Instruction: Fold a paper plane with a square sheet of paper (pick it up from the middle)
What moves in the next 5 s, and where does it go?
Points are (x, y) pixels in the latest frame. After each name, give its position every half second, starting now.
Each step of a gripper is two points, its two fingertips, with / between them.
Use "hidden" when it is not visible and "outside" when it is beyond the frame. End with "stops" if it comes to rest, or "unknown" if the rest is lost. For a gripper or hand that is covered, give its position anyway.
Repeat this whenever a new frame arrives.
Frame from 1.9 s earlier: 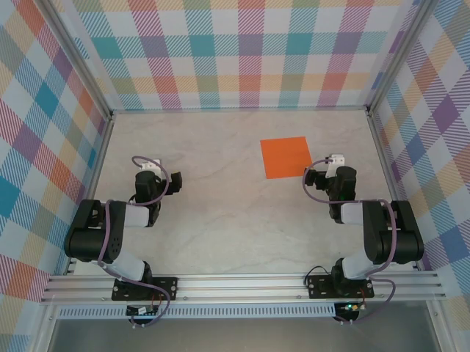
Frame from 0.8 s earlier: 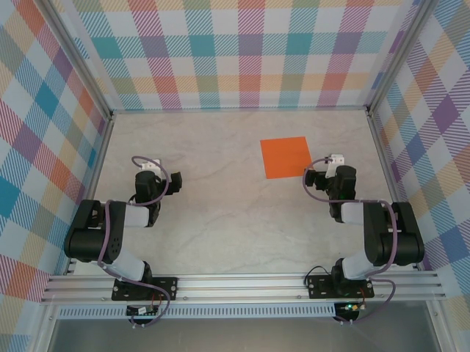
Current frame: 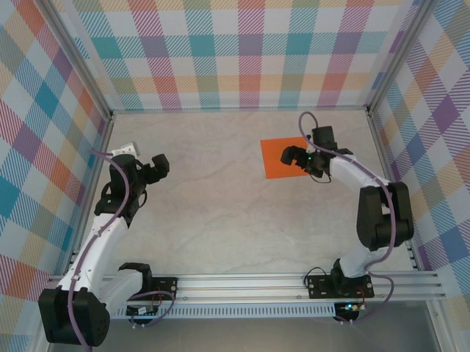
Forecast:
orange square paper sheet: (286, 157) (286, 157) (283, 162) (280, 191) (280, 198) (280, 198) (280, 198) (279, 197) (279, 198) (280, 198) (275, 199)
robot's left gripper: (135, 167)/(161, 158) (144, 177)/(168, 168) (145, 177)/(169, 168) (146, 178)/(170, 170) stops
robot's right gripper: (285, 159)/(306, 167) (261, 158)/(282, 164) (256, 162)/(278, 167) (251, 203)/(275, 205) (261, 196)/(287, 193) (265, 199)/(289, 196) (265, 200)/(288, 198) (267, 200)/(286, 198) (264, 193)/(288, 191) (266, 194)/(289, 192) (269, 193)/(283, 192)

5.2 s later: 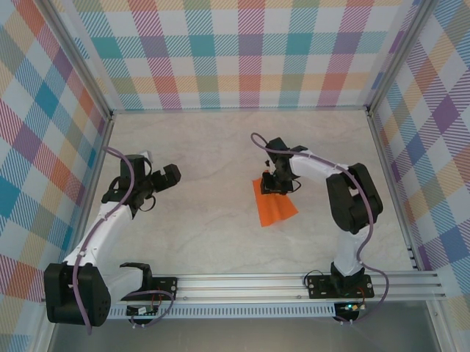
orange square paper sheet: (272, 199) (259, 199) (248, 198) (250, 199) stops
robot's left gripper: (153, 181)/(175, 172) (187, 198)/(203, 189) (216, 201)/(227, 197) (231, 201)/(239, 198) (245, 208)/(247, 207) (246, 208)/(247, 208) (247, 207)/(248, 207) (244, 204)/(249, 203) (233, 197)/(241, 194) stops
robot's right gripper: (265, 193)/(272, 194) (243, 181)/(246, 183) (248, 194)/(253, 196) (253, 195)/(260, 198) (253, 195)/(260, 198) (253, 194)/(263, 198) (255, 197)/(266, 200) stops

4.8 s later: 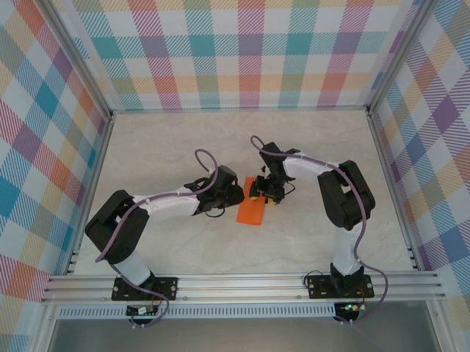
robot's left gripper: (233, 198)/(241, 195) (233, 198)/(240, 195) (233, 198)/(239, 197) (234, 199)/(240, 198) (236, 202)/(241, 201) (239, 202)/(243, 201) (244, 205)/(244, 205) stops
robot's right gripper: (254, 199)/(266, 203) (253, 200)/(267, 203) (254, 201)/(267, 205) (253, 201)/(268, 205) (253, 201)/(268, 205) (253, 201)/(268, 205) (253, 201)/(268, 205) (253, 201)/(268, 205) (251, 198)/(266, 202) (262, 191)/(274, 194) (255, 192)/(257, 193)

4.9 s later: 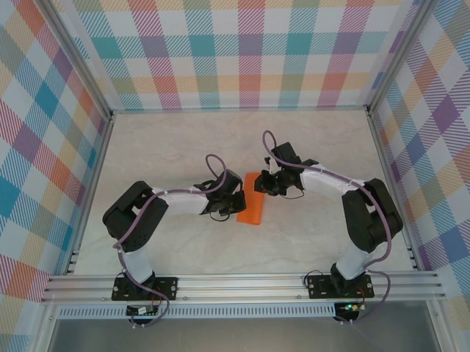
robot's right gripper: (255, 189)/(258, 190) (258, 198)/(259, 198) (258, 197)/(260, 198) (260, 210)/(262, 210) (259, 217)/(261, 218) (259, 218)/(260, 219) (261, 216)/(264, 217) (259, 197)/(261, 198) (259, 191)/(261, 192) (261, 185)/(263, 186) (263, 177)/(265, 178)

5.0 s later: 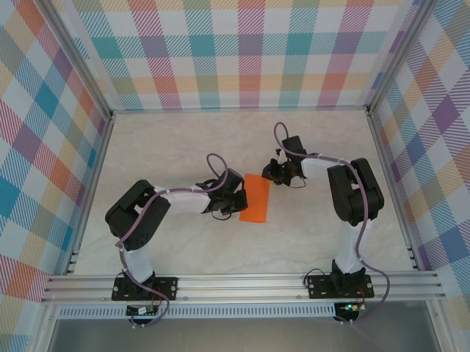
orange square paper sheet: (256, 198) (256, 198) (255, 198) (248, 204) (240, 209) stops
robot's left gripper: (245, 206)/(245, 206) (245, 206)/(245, 206) (245, 206)/(245, 206) (237, 207)/(241, 206) (236, 193)/(237, 193) (237, 198)/(238, 198) (242, 197)/(242, 197) stops
robot's right gripper: (263, 177)/(265, 178) (263, 176)/(266, 177) (261, 192)/(263, 193) (257, 197)/(259, 198) (243, 208)/(245, 208) (249, 212)/(251, 212) (245, 218)/(247, 219) (245, 220)/(246, 220) (246, 221)/(248, 222) (245, 227)/(247, 228) (252, 236)/(255, 236)

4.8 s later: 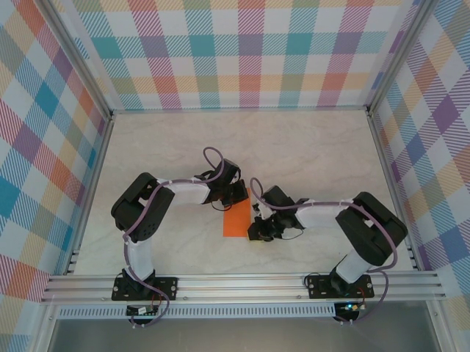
robot's left gripper: (245, 196)/(245, 196) (245, 196)/(247, 196) (235, 204)/(237, 204) (240, 215)/(241, 215) (246, 225)/(247, 225) (245, 225)/(246, 225) (243, 225)/(243, 225) (241, 221)/(246, 220) (213, 215)/(228, 208) (207, 224)/(223, 215) (210, 227)/(226, 219)
robot's right gripper: (248, 239)/(250, 239) (258, 218)/(261, 219) (250, 206)/(253, 207) (240, 201)/(243, 202) (240, 202)/(242, 202) (241, 197)/(243, 198) (243, 183)/(245, 184) (252, 172)/(259, 174) (243, 192)/(251, 193) (241, 195)/(249, 197) (241, 194)/(248, 196)

